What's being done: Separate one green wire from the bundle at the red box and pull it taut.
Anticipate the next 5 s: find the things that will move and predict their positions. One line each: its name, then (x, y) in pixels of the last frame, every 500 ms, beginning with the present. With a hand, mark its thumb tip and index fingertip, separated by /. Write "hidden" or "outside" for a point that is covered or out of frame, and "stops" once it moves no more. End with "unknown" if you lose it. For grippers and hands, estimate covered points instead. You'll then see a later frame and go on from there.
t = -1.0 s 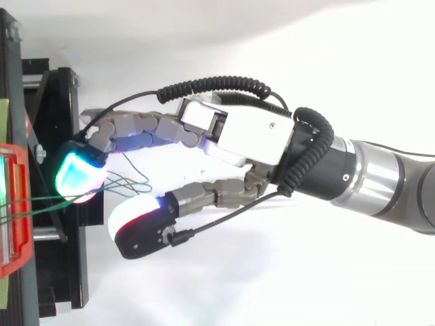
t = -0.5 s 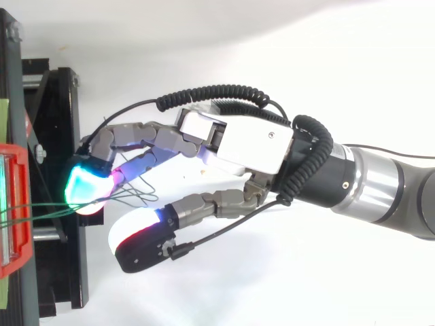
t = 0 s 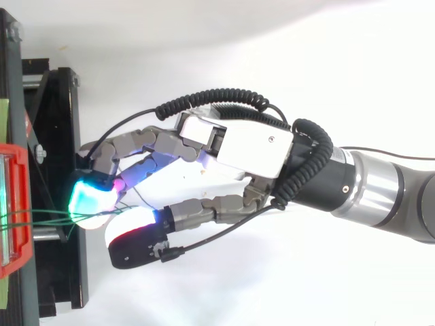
thin green wire: (84, 215) (88, 220) (91, 225) (90, 228) (90, 230) (95, 234) (95, 232) (102, 230) (105, 230) (111, 232) (113, 231)
thin green wire: (82, 219) (84, 223) (87, 229) (88, 232) (88, 234) (103, 234) (99, 234) (104, 232) (108, 233) (114, 234) (113, 238)
thin green wire: (77, 221) (80, 226) (84, 231) (85, 233) (86, 235) (99, 235) (95, 235) (100, 234) (104, 234) (110, 236) (110, 240)
five-fingered robot hand: (110, 242)/(88, 225) (110, 249)/(90, 233) (111, 257)/(95, 240) (106, 255)/(95, 245) (101, 252)/(92, 249) (110, 255)/(101, 247) (109, 257)/(103, 246) (122, 262)/(111, 243) (120, 245)/(117, 240) (122, 246)/(118, 239) (126, 250)/(120, 238)

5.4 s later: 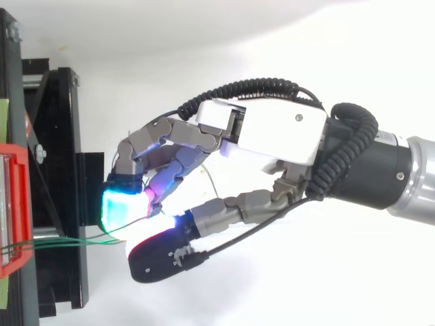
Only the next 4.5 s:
thin green wire: (114, 230) (114, 231) (114, 230) (118, 229) (128, 231) (140, 214) (141, 208) stops
thin green wire: (113, 240) (114, 242) (114, 242) (116, 241) (120, 243) (132, 219) (127, 212) (119, 212) (116, 213) (120, 212)
thin green wire: (110, 243) (111, 244) (111, 245) (113, 244) (116, 245) (128, 220) (123, 214) (114, 215) (112, 216) (116, 215)
five-fingered robot hand: (129, 254)/(122, 238) (125, 247)/(120, 238) (122, 241)/(120, 237) (128, 241)/(127, 236) (143, 240)/(143, 236) (191, 214)/(189, 215) (202, 211)/(198, 211) stops

